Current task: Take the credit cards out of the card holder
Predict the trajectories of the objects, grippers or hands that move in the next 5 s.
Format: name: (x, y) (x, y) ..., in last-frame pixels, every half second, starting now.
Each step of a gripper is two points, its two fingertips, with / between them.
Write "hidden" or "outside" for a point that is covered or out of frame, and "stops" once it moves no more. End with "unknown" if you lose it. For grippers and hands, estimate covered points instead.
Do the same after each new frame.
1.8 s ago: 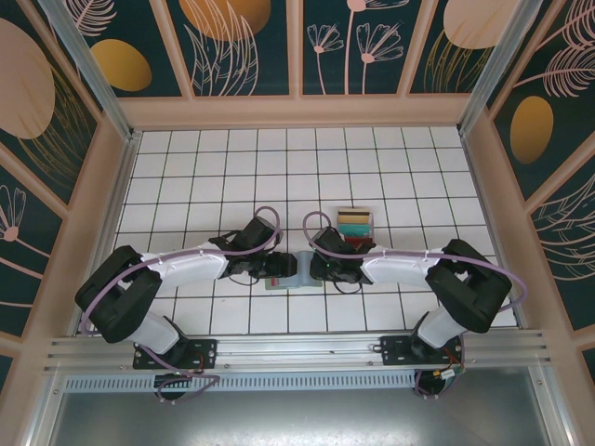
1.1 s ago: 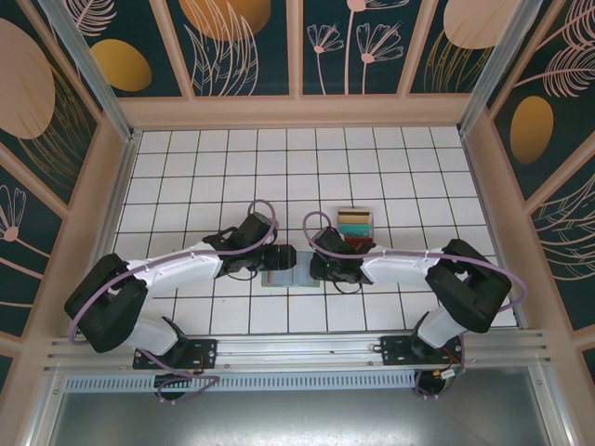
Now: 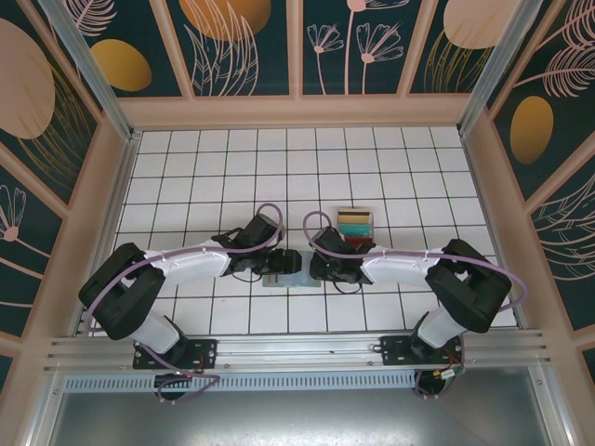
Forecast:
robot's left gripper: (279, 267)/(299, 265) (284, 267)/(303, 266) (284, 256)/(303, 255) (268, 262)/(289, 261) (268, 268)/(289, 267) (275, 269)/(295, 267) (284, 267)/(302, 266) (290, 261)/(308, 260) (270, 258)/(291, 257) (266, 265)/(287, 264) (271, 267)/(291, 265)

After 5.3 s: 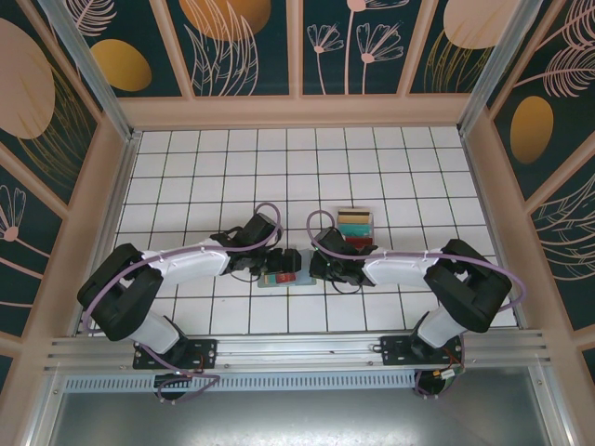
red credit card: (284, 267) (277, 267) (276, 267) (276, 267) (277, 267) (278, 267) (280, 266) (281, 266) (285, 264) (304, 258) (328, 251)
robot's left gripper: (274, 267)/(298, 265) (272, 262)/(300, 260) (263, 256)/(271, 256) (265, 268)/(267, 268) (267, 269)/(269, 268) (268, 269)/(270, 269) (268, 268)/(268, 268) (268, 268)/(268, 268) (267, 268)/(268, 268) (266, 267)/(266, 267) (258, 246)/(284, 243)
robot's right gripper: (315, 267)/(317, 268) (318, 265)/(326, 267) (304, 258)/(309, 259) (292, 268)/(296, 269) (288, 270)/(292, 271) (289, 271)/(289, 271) (293, 272)/(294, 272) (288, 268)/(292, 270) (295, 267)/(295, 267) (311, 259)/(311, 259) (320, 220)/(320, 220)

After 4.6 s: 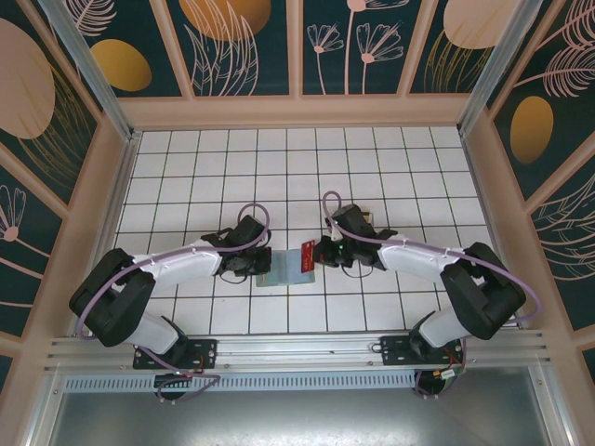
red credit card: (308, 256) (333, 249) (353, 244) (352, 250) (351, 251) (351, 252) (352, 250) (353, 247) hidden hidden hidden
robot's left gripper: (266, 265)/(266, 265) (255, 243)/(285, 240) (251, 237)/(281, 234) (250, 238)/(280, 236) (248, 241)/(278, 238) (247, 241)/(278, 238) (247, 241)/(278, 238) (247, 241)/(277, 239) (247, 246)/(277, 242) (256, 256)/(278, 251) (261, 267)/(278, 264)
robot's right gripper: (313, 257)/(314, 257) (326, 217)/(327, 217) (353, 226)/(353, 226) (363, 247)/(363, 247) (363, 244)/(364, 243) (361, 243)/(361, 243) (359, 245)/(362, 234) (347, 220)/(355, 211) (311, 235)/(322, 232) (309, 262)/(319, 262) (307, 266)/(315, 266)

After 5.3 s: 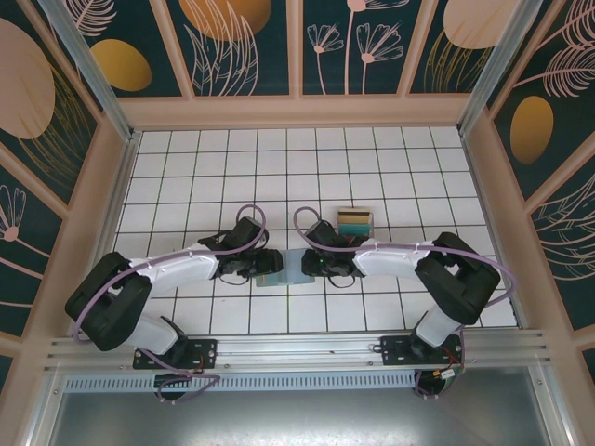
robot's left gripper: (263, 268)/(279, 265) (269, 267)/(285, 264) (268, 265)/(295, 260) (273, 259)/(299, 255) (290, 255)/(303, 253) (275, 245)/(281, 243) (261, 262)/(261, 262) stops
robot's right gripper: (307, 266)/(315, 266) (307, 266)/(314, 266) (306, 266)/(314, 266) (305, 266)/(314, 266) (306, 264)/(315, 265) (305, 259)/(311, 260) (290, 264)/(294, 264) (284, 265)/(288, 266) (281, 266)/(285, 267) (284, 267)/(284, 267) (290, 266)/(291, 267)

